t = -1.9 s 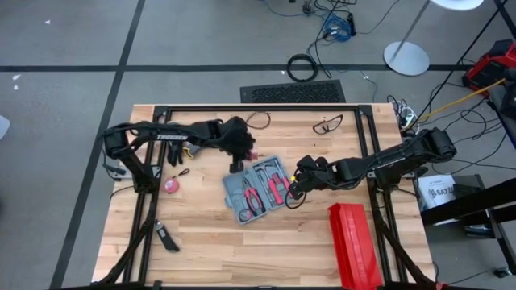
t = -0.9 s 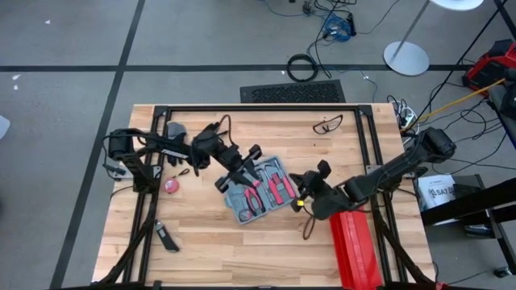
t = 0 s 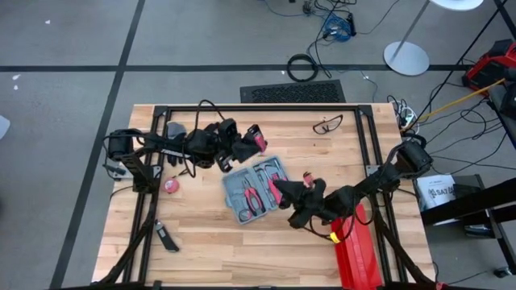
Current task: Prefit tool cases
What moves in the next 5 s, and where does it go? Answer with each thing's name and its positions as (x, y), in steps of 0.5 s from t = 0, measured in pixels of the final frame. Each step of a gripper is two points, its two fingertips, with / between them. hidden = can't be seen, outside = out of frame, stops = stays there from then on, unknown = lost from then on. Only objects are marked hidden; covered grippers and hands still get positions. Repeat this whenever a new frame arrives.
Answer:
pink screwdriver bit holder: (260, 143) (261, 143) (261, 144) (261, 144) (261, 144) (261, 143) (262, 143) (271, 149) (275, 158) (270, 173) (276, 179)
robot's left gripper: (265, 146)/(261, 149) (265, 146)/(262, 149) (265, 147)/(262, 150) (265, 146)/(262, 150) (265, 148)/(262, 151) (265, 148)/(262, 151) (267, 145)/(263, 149) (251, 110)/(241, 117) (203, 89)/(193, 101) (217, 92)/(208, 103) (244, 118)/(238, 127)
robot's right gripper: (275, 181)/(275, 181) (271, 154)/(271, 154) (266, 157)/(267, 156) (266, 153)/(272, 150) (261, 150)/(267, 147) (261, 146)/(264, 144) (267, 143)/(268, 142) (278, 141)/(279, 140) (274, 158)/(275, 157) (273, 176)/(273, 176) (283, 189)/(283, 189)

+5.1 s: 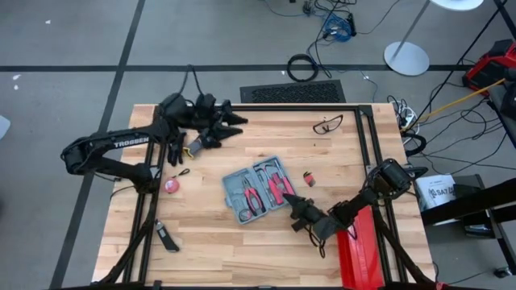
robot's left gripper: (247, 122)/(242, 130) (263, 155)/(262, 167) (262, 157)/(260, 167) (266, 160)/(265, 170) (267, 164)/(266, 173) (267, 168)/(267, 172) (268, 170)/(268, 171) (269, 166)/(269, 166) (261, 160)/(261, 160) (255, 157)/(255, 157) (250, 162)/(250, 162)
robot's right gripper: (285, 193)/(284, 193) (284, 184)/(284, 184) (282, 173)/(282, 173) (277, 174)/(277, 173) (271, 172)/(271, 172) (270, 172)/(271, 172) (271, 174)/(271, 174) (271, 185)/(272, 183) (280, 170)/(280, 170) (298, 114)/(298, 114) (285, 154)/(285, 154)

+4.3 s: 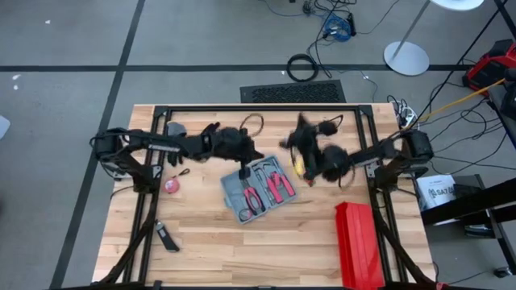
robot's left gripper: (263, 156)/(263, 156) (256, 156)/(256, 156) (249, 171)/(249, 171) (258, 180)/(258, 180) (262, 180)/(262, 180) (268, 176)/(268, 176) (268, 174)/(268, 174) (270, 172)/(270, 172) (276, 174)/(276, 174) (277, 182)/(277, 182) (275, 190)/(275, 190)
robot's right gripper: (299, 116)/(299, 116) (267, 135)/(267, 135) (281, 165)/(281, 165) (279, 176)/(279, 176) (277, 173)/(277, 173) (282, 171)/(282, 171) (283, 184)/(283, 184) (281, 184)/(281, 184) (279, 184)/(279, 184) (271, 184)/(271, 184) (278, 187)/(278, 187)

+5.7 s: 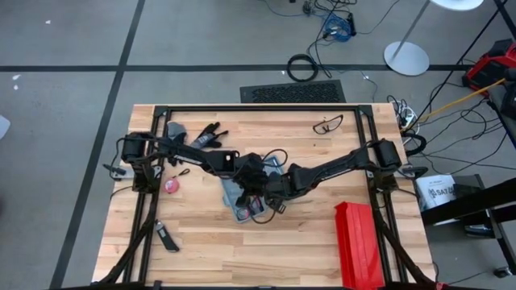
gray tool case: (255, 188) (253, 188) (251, 188) (249, 189) (246, 192) stops
robot's left gripper: (263, 197)/(263, 197) (267, 197)/(267, 197) (265, 195)/(265, 195) (256, 191)/(256, 191) (245, 195)/(245, 195) (225, 188)/(225, 188) (241, 193)/(241, 193) (245, 199)/(245, 199) (247, 199)/(247, 199) (249, 201)/(249, 201) (249, 206)/(249, 206)
robot's right gripper: (282, 189)/(282, 189) (276, 191)/(276, 191) (273, 193)/(273, 193) (271, 192)/(271, 192) (278, 188)/(278, 188) (290, 205)/(290, 205) (270, 194)/(270, 194) (265, 196)/(265, 196) (259, 199)/(259, 199) (262, 203)/(262, 203) (260, 203)/(260, 203)

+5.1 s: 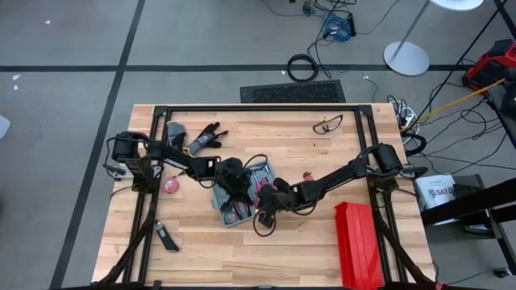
robot's left gripper: (251, 205)/(251, 205) (260, 200)/(260, 200) (250, 199)/(250, 199) (253, 201)/(253, 201) (262, 199)/(262, 199) (261, 193)/(261, 193) (248, 200)/(248, 200) (249, 201)/(249, 201) (253, 207)/(253, 207) (253, 205)/(253, 205) (255, 200)/(255, 200)
robot's right gripper: (260, 203)/(260, 203) (261, 195)/(261, 195) (265, 197)/(265, 197) (257, 201)/(257, 201) (257, 198)/(257, 198) (272, 195)/(272, 195) (273, 196)/(273, 196) (284, 199)/(284, 199) (279, 200)/(279, 200) stops

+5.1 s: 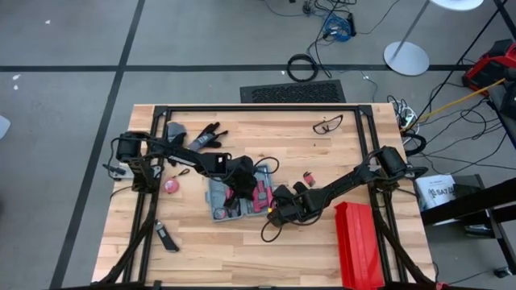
robot's left gripper: (253, 200)/(253, 200) (255, 206)/(255, 206) (255, 214)/(255, 214) (254, 204)/(254, 204) (254, 205)/(254, 205) (255, 207)/(255, 207) (254, 207)/(254, 207) (254, 206)/(254, 206) (254, 206)/(254, 206) (253, 207)/(253, 207) (256, 203)/(256, 203)
robot's right gripper: (277, 200)/(277, 200) (277, 200)/(277, 200) (277, 200)/(277, 200) (277, 198)/(277, 198) (265, 208)/(265, 208) (265, 203)/(265, 203) (259, 198)/(259, 198) (264, 202)/(264, 202) (265, 200)/(265, 200) (264, 200)/(264, 200) (265, 192)/(265, 192)

